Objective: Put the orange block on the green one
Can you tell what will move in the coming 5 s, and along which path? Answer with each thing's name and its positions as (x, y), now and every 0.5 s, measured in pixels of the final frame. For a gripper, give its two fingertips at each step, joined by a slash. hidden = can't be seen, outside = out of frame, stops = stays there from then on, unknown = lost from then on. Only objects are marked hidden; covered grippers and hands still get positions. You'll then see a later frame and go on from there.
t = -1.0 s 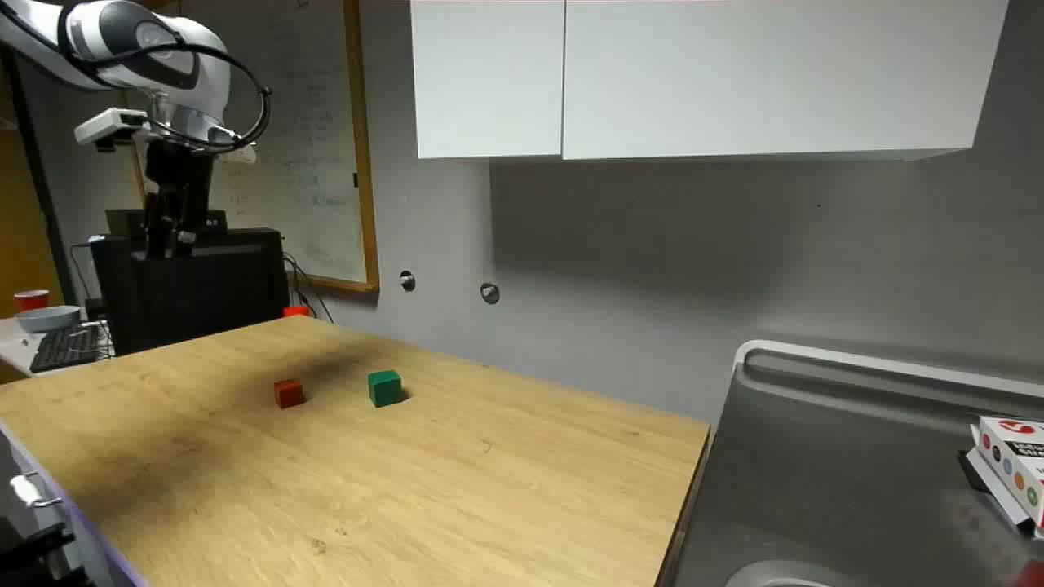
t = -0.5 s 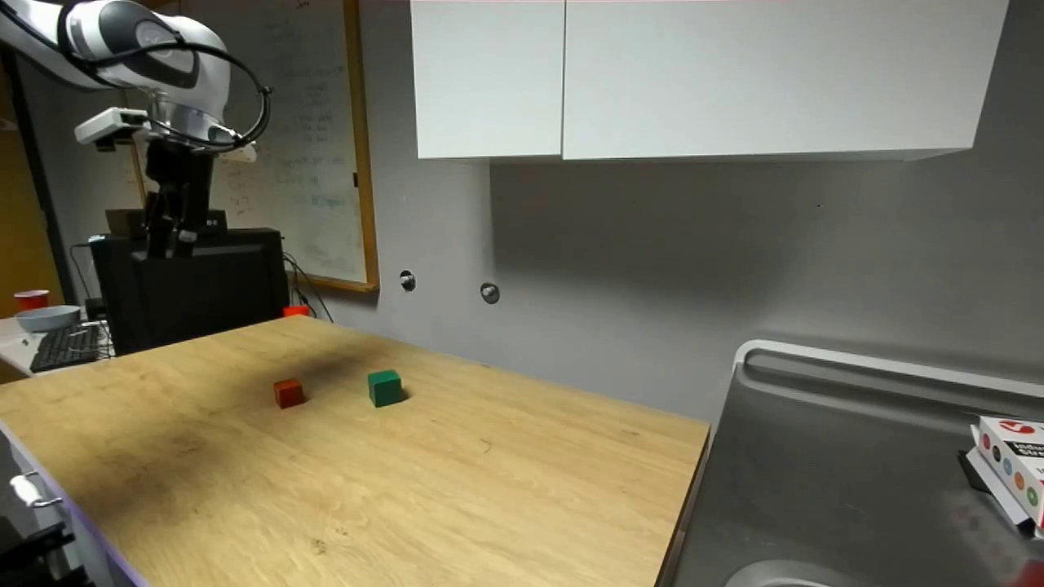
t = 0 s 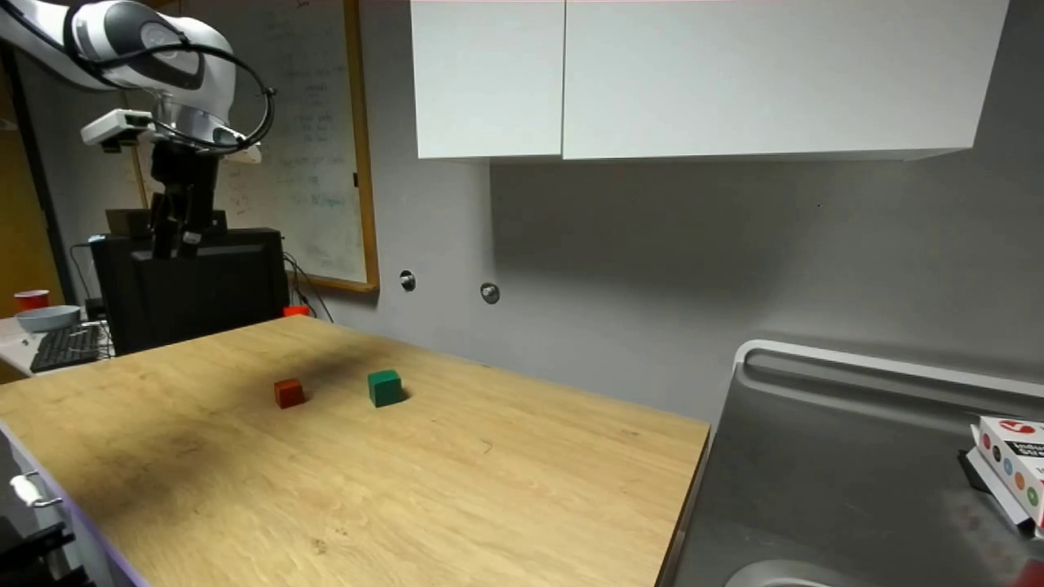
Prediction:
orange block: (289, 393) (289, 393) (289, 393) (289, 393) (289, 393) (302, 382) (324, 364) (346, 345) (377, 344) (387, 357) (385, 367)
gripper: (185, 259)/(161, 260) (230, 283)/(215, 271) (263, 327)/(253, 308) (271, 367)/(264, 348) (279, 392)/(271, 373) (285, 398)/(279, 385) (297, 382)/(293, 374) (342, 349)/(338, 341) (376, 348)/(372, 339) (387, 362)/(384, 352) (381, 371)/(379, 362)

